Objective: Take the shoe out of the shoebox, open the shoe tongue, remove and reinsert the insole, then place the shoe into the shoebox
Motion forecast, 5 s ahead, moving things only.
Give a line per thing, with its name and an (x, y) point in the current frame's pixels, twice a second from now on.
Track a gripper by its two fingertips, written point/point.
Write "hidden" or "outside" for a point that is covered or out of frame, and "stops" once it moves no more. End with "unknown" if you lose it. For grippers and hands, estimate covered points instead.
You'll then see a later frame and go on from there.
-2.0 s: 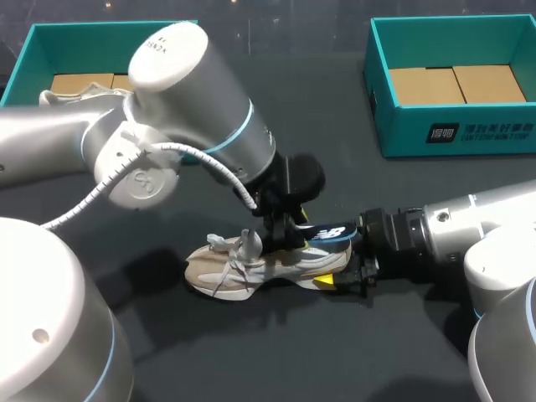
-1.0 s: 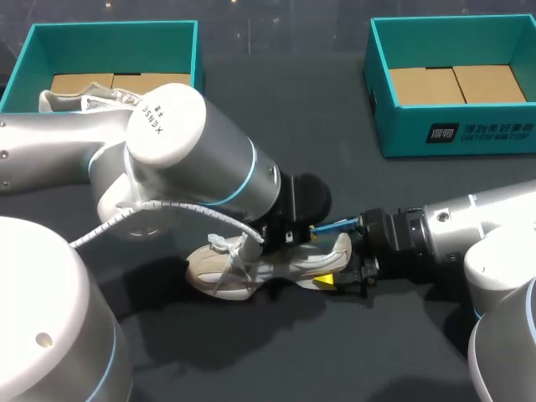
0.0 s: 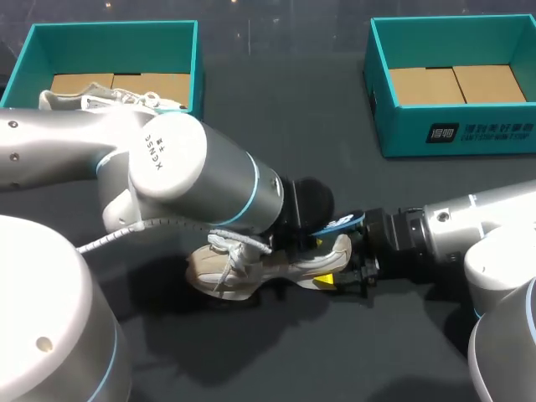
black and blue insole: (290, 243) (290, 241) (297, 234) (318, 213) (315, 197) (311, 163) (281, 147) (257, 162) (249, 176) stops
robot's left gripper: (314, 226)/(317, 242) (316, 230)/(319, 245) (322, 229)/(323, 232) (343, 211)/(344, 213) (343, 192)/(344, 194) (332, 157)/(332, 159) (305, 135)/(306, 136) (277, 155)/(278, 157) (262, 159)/(263, 160) (260, 164)/(260, 166) (259, 164)/(260, 165)

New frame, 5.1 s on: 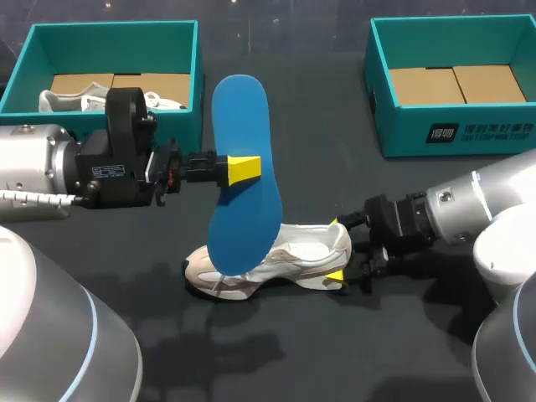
robot's right gripper: (328, 279)/(325, 240) (331, 272)/(329, 233) (329, 271)/(329, 233) (329, 264)/(333, 227) (330, 266)/(333, 227) (316, 249)/(316, 209) (304, 244)/(304, 204) (294, 246)/(295, 207) (286, 247)/(286, 218) (289, 249)/(288, 231) (289, 246)/(289, 244)

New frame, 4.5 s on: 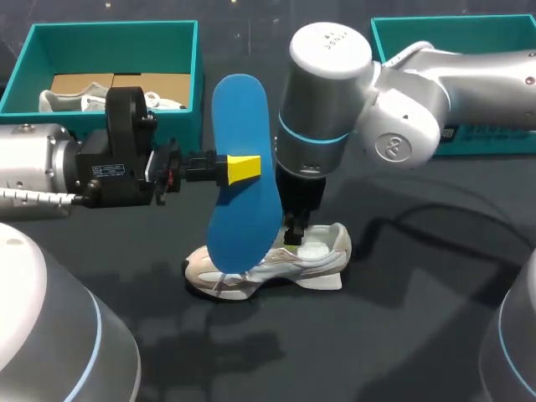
beige and white sneaker: (269, 263) (265, 260) (262, 256) (261, 253) (262, 248) (265, 247) (267, 248) (271, 250) (278, 252) stops
robot's right gripper: (289, 249)/(288, 231) (289, 246)/(289, 244) (285, 242)/(285, 241) (285, 242)/(286, 241) (287, 237)/(288, 235) (281, 244)/(284, 243) (279, 248)/(282, 247) (287, 252)/(290, 252) (293, 255)/(295, 254) (280, 254)/(306, 252) (269, 245)/(312, 241)

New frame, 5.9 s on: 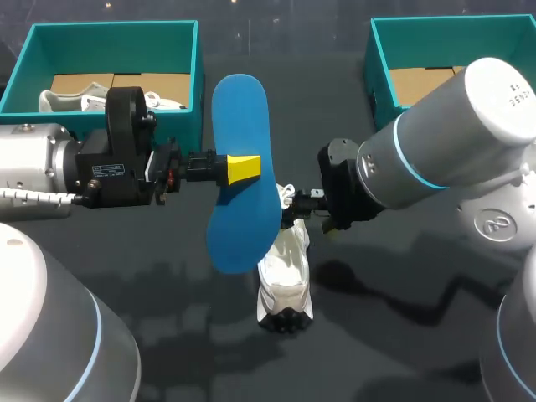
black and blue insole: (245, 176) (237, 162) (234, 162) (235, 171) (237, 181) (242, 185) (249, 179) (259, 176) (266, 175) stops
robot's left gripper: (259, 163)/(259, 164) (257, 158)/(257, 160) (252, 162)/(252, 165) (246, 190)/(246, 193) (247, 200)/(247, 203) (256, 203)/(255, 205) (263, 206)/(263, 208) (274, 194)/(274, 195) (283, 192)/(282, 194) stops
robot's right gripper: (277, 229)/(318, 230) (282, 215)/(322, 221) (294, 209)/(331, 216) (302, 187)/(333, 200) (305, 170)/(332, 188) (306, 167)/(327, 186) (296, 157)/(310, 180) (278, 152)/(289, 179) (267, 160)/(272, 175) (266, 167)/(268, 173) (267, 171)/(267, 173)

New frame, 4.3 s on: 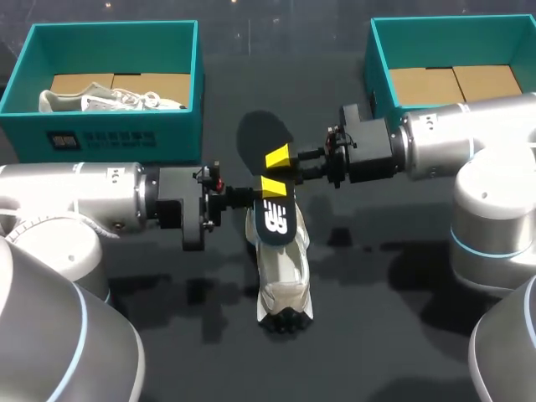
black and blue insole: (269, 175) (269, 174) (271, 173) (281, 178) stops
robot's left gripper: (285, 193)/(284, 195) (285, 193)/(285, 194) (281, 182)/(280, 196) (244, 163)/(235, 198) (228, 155)/(217, 192) (217, 136)/(201, 176) (244, 104)/(210, 144) (285, 80)/(238, 111) (324, 79)/(270, 97) (331, 88)/(275, 92) (332, 87)/(275, 90)
robot's right gripper: (265, 164)/(268, 174) (266, 169)/(268, 174) (269, 171)/(269, 173) (277, 177)/(278, 179) stops

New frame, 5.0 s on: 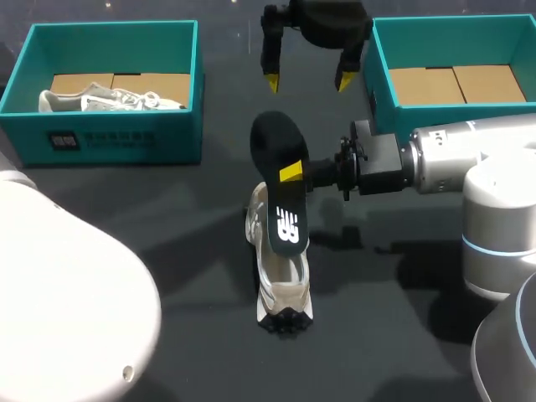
black and blue insole: (282, 180) (282, 180) (282, 180) (282, 180) (282, 180) (282, 180) (282, 180) (279, 177) (276, 173) (270, 174) (261, 178)
robot's left gripper: (332, 87)/(275, 90) (304, 74)/(245, 86) (272, 87)/(215, 107) (251, 97)/(203, 128) (245, 94)/(214, 132) (226, 99)/(212, 142) (219, 104)/(215, 147) (219, 110)/(216, 154) (236, 124)/(231, 167) (249, 127)/(246, 165) (258, 142)/(257, 160)
robot's right gripper: (280, 178)/(280, 180) (280, 178)/(280, 180) (280, 178)/(280, 180) (279, 178)/(280, 179) (279, 178)/(280, 179) (279, 178)/(280, 179) (279, 178)/(280, 179) (279, 178)/(280, 179) (274, 171)/(274, 172) (267, 169)/(267, 171) (258, 174)/(258, 176)

